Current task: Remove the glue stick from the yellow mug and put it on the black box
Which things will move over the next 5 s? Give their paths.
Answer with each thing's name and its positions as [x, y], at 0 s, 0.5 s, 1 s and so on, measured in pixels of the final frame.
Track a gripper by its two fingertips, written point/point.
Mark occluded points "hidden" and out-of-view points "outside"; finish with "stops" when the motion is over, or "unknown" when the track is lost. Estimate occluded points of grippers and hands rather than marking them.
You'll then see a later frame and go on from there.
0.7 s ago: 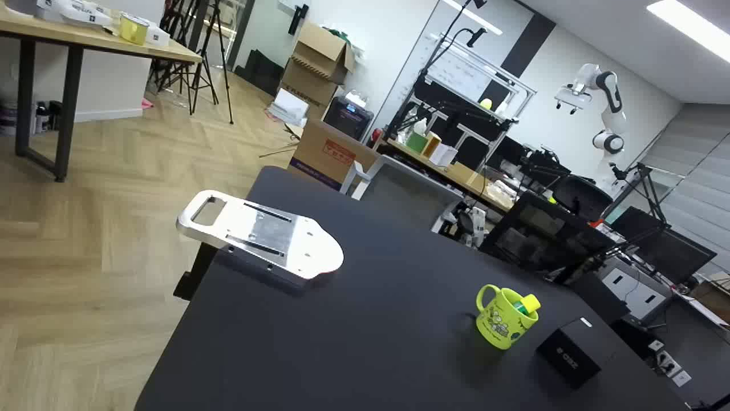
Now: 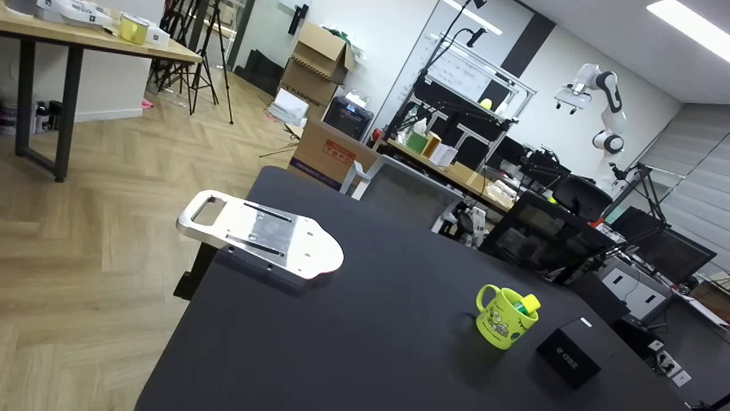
green and yellow glue stick: [511, 316] [511, 316] [511, 316] [511, 316] [511, 316] [511, 316] [511, 316] [517, 311] [536, 297] [555, 282] [582, 281]
black robot gripper: outside outside [673, 316]/[729, 347] [625, 295]/[685, 327] [604, 289]/[662, 320] [554, 288]/[602, 317] [526, 292]/[561, 318] [527, 290]/[550, 309] [549, 278]/[566, 292] [572, 266]/[581, 275] [599, 264]/[607, 273]

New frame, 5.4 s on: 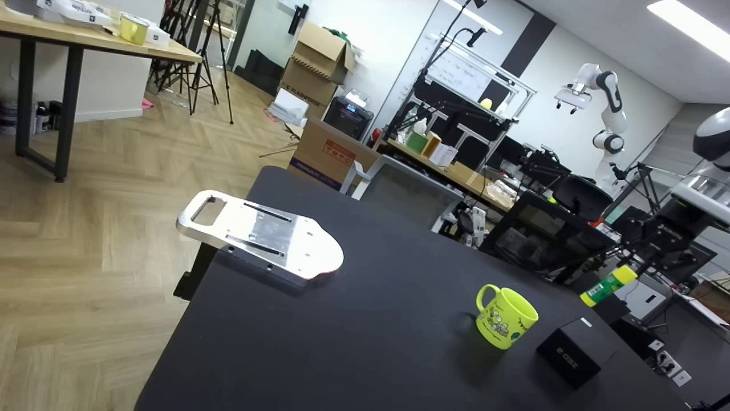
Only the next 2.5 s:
green and yellow glue stick: [608, 285] [639, 320] [635, 331] [616, 330] [603, 324] [603, 324]
black robot gripper: [623, 267]/[632, 276] [648, 295]/[662, 304] [642, 305]/[658, 314] [624, 305]/[640, 314] [610, 300]/[628, 310] [603, 295]/[630, 311]

